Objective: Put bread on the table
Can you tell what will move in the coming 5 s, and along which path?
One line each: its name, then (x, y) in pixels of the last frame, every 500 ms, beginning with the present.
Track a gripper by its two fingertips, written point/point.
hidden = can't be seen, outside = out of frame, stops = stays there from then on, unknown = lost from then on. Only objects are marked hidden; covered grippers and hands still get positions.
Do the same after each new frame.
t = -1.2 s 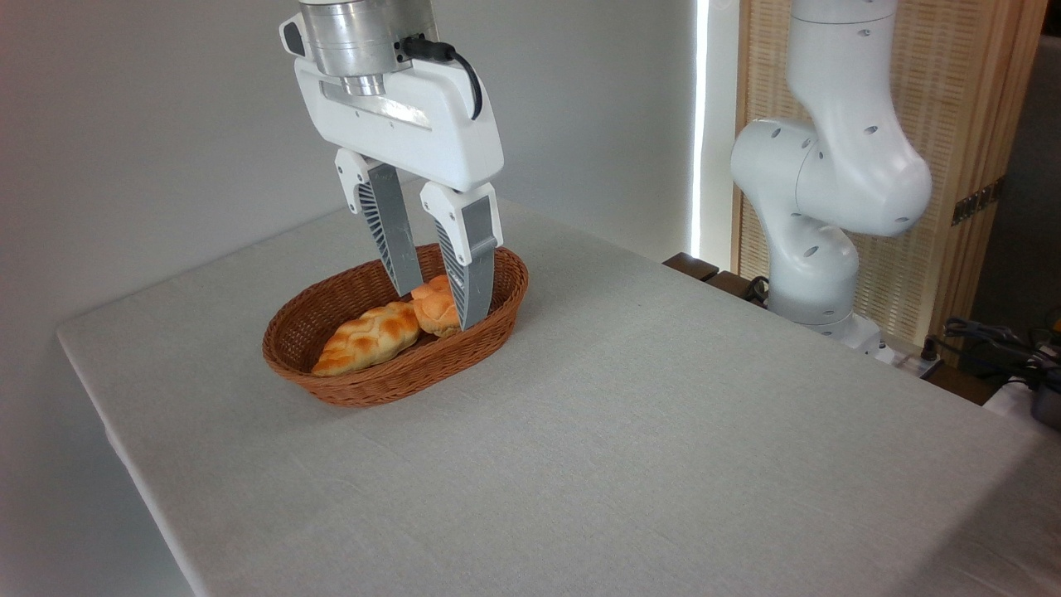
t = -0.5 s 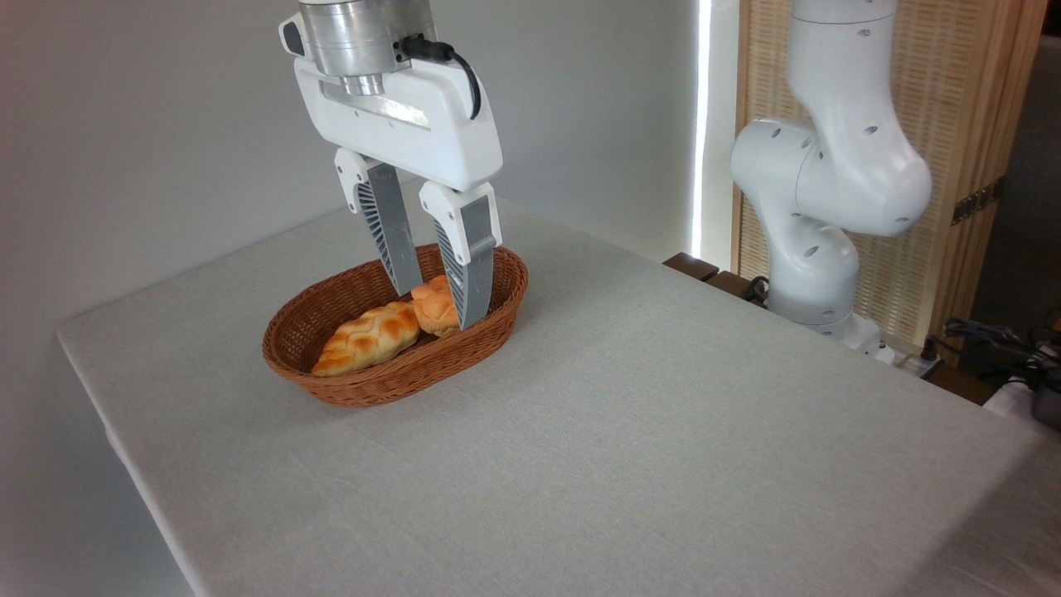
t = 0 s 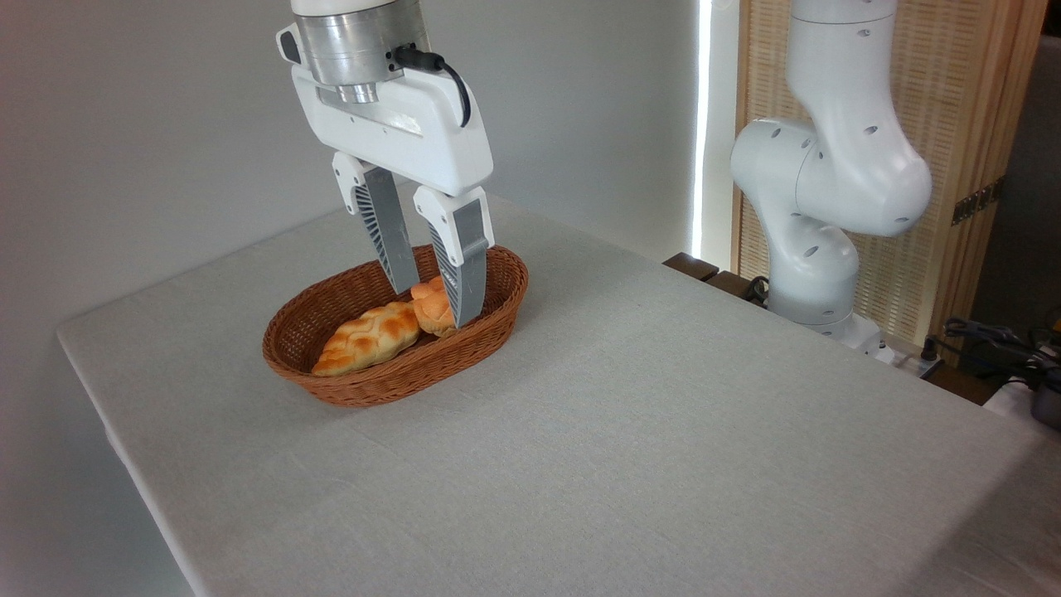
round orange bread roll: (444, 305) (444, 305) (444, 305) (445, 305) (447, 298) (448, 295) (449, 297) (449, 296) (446, 305) (440, 356) (434, 406)
robot gripper: (403, 292)/(464, 325) (393, 282)/(449, 318) (396, 279)/(439, 315) (410, 288)/(443, 321) (420, 298)/(451, 330) (426, 301)/(450, 328) (431, 302)/(448, 322) (430, 301)/(446, 320) (424, 307)/(436, 322) (415, 355)/(429, 373) (406, 403)/(422, 424)

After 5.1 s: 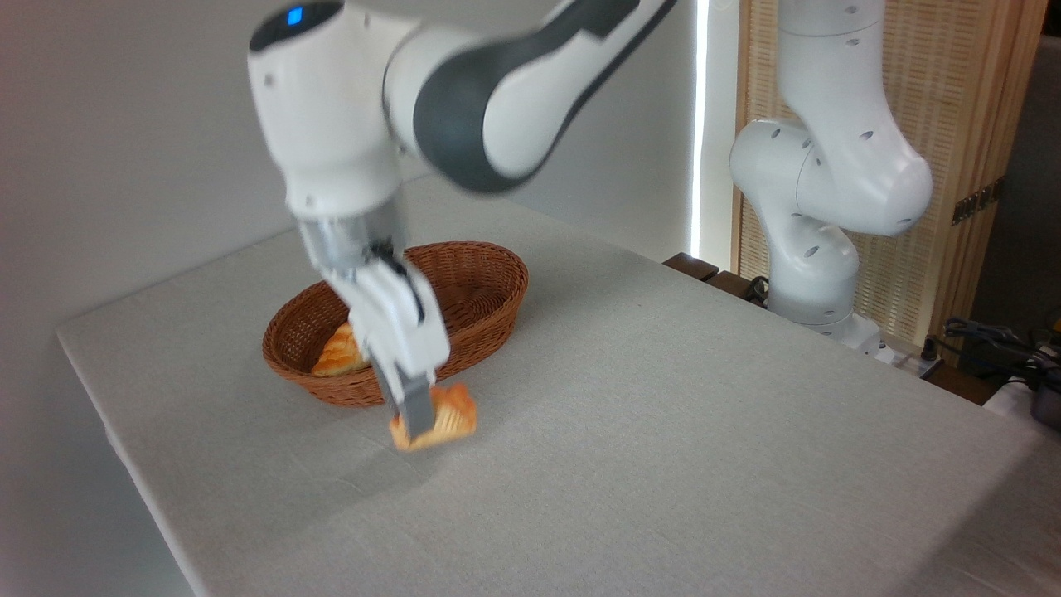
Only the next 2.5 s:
round orange bread roll: (433, 416) (428, 443) (424, 471) stops
robot gripper: (404, 413)/(421, 434) (386, 430)/(419, 467) (368, 448)/(417, 499) (390, 347)/(445, 395) (400, 289)/(453, 334) (402, 290)/(454, 335)

